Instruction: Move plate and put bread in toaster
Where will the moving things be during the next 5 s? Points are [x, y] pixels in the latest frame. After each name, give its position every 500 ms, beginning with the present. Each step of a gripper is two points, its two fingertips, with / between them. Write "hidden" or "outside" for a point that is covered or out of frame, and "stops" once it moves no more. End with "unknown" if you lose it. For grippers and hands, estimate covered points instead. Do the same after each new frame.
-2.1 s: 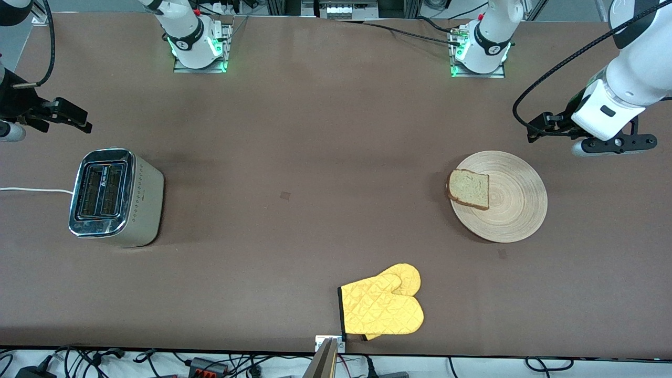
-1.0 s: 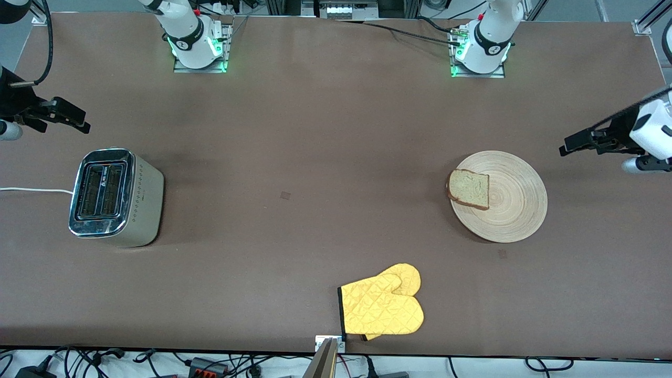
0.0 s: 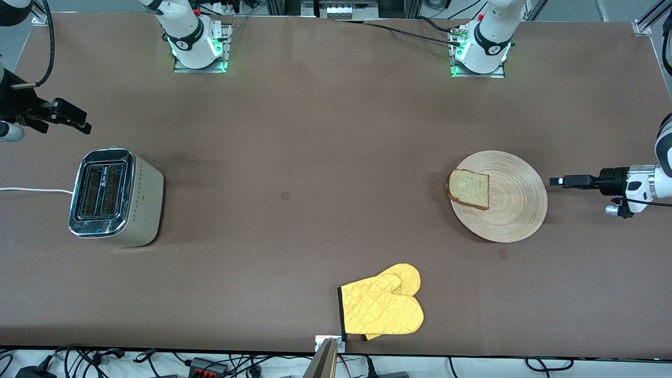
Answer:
round wooden plate: [498, 196] [498, 196] [498, 196] [493, 199] [469, 205] [416, 203] [346, 193] [316, 186] [305, 192] [318, 194] [330, 194]
slice of bread: [469, 189] [469, 189] [469, 189] [463, 195] [438, 207] [385, 203] [314, 191] [286, 185] [276, 192] [291, 190] [302, 190]
robot's left gripper: [550, 182]/[561, 185] [541, 188]/[548, 191] [530, 189]/[535, 192] [526, 191]/[527, 192] [508, 196]/[508, 196] [455, 195]/[455, 196] [381, 189]/[381, 189] [353, 183]/[354, 183] [340, 187]/[341, 187] [356, 196]/[360, 198] [428, 193]/[433, 196]
robot's right gripper: [48, 129]/[87, 131] [50, 132]/[89, 133] [51, 132]/[90, 133] [51, 132]/[90, 133] [51, 132]/[90, 133] [52, 132]/[90, 133] [60, 136]/[97, 137] [105, 153]/[137, 152] [144, 167]/[175, 163] [166, 173]/[196, 168] [194, 181]/[221, 177]

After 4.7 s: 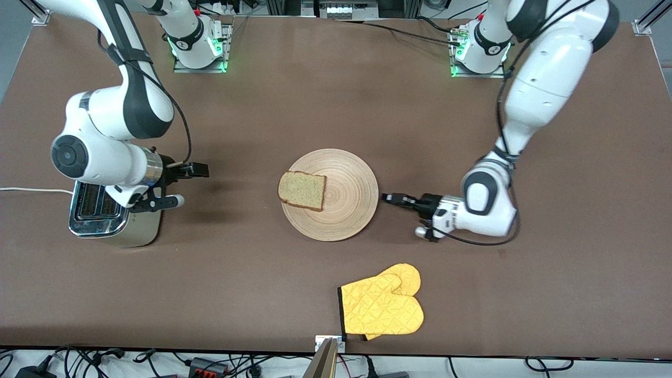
slice of bread: [302, 190] [302, 190] [302, 190] [302, 190] [302, 190] [302, 190] [292, 191] [269, 193] [246, 196] [174, 190] [110, 185]
robot's left gripper: [382, 196]/[386, 199] [463, 188]/[470, 192] [533, 159]/[560, 174] [571, 155]/[610, 168] [540, 145]/[579, 153] [544, 140]/[583, 147] [543, 138]/[582, 143] [544, 135]/[583, 140] [537, 131]/[578, 136] [544, 128]/[584, 131] [543, 129]/[583, 133]
robot's right gripper: [177, 178]/[206, 174] [200, 182]/[227, 178] [234, 187]/[258, 184] [263, 187]/[283, 186] [277, 187]/[293, 186] [274, 189]/[287, 188] [275, 190]/[285, 188] [280, 191]/[282, 190] [239, 192]/[241, 192] [150, 183]/[153, 183] [71, 175]/[75, 175]

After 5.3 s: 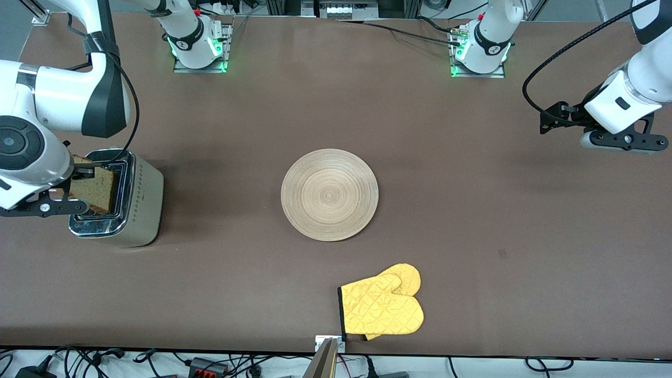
slice of bread: [91, 186] [98, 183] [100, 186] [102, 188] stops
robot's right gripper: [61, 176]/[65, 176] [69, 174]/[73, 174] [72, 173]/[76, 173] [78, 178]/[81, 178] [77, 185]/[99, 185] [65, 178]/[110, 178] [70, 172]/[112, 173] [64, 172]/[106, 174] [46, 177]/[86, 179] [33, 172]/[72, 174] [41, 157]/[81, 160]

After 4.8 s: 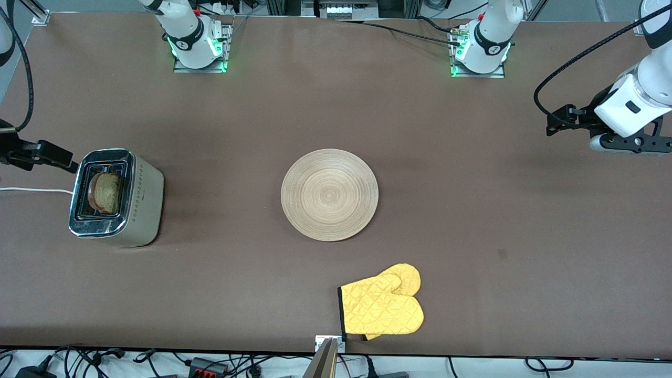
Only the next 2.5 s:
robot's right gripper: [34, 166]/[75, 168] [50, 142]/[88, 144] [49, 130]/[88, 132] [48, 130]/[88, 131] stops

